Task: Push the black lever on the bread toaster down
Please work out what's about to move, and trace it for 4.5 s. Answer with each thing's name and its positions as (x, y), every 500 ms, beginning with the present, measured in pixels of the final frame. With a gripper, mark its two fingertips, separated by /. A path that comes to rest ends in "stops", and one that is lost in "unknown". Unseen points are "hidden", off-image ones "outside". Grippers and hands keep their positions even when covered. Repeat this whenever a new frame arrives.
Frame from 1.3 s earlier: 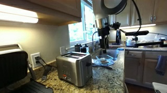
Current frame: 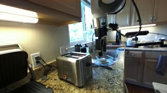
black toaster lever: (89, 64) (89, 64) (89, 64) (89, 64) (89, 69) (89, 72) stops
gripper: (104, 52)/(101, 56) (99, 55)/(95, 59) (94, 61)/(91, 63) (90, 63)/(90, 63) (91, 68)/(91, 68) (91, 72)/(91, 73) (91, 71)/(91, 71) (93, 59)/(93, 59) (99, 53)/(97, 55) unknown

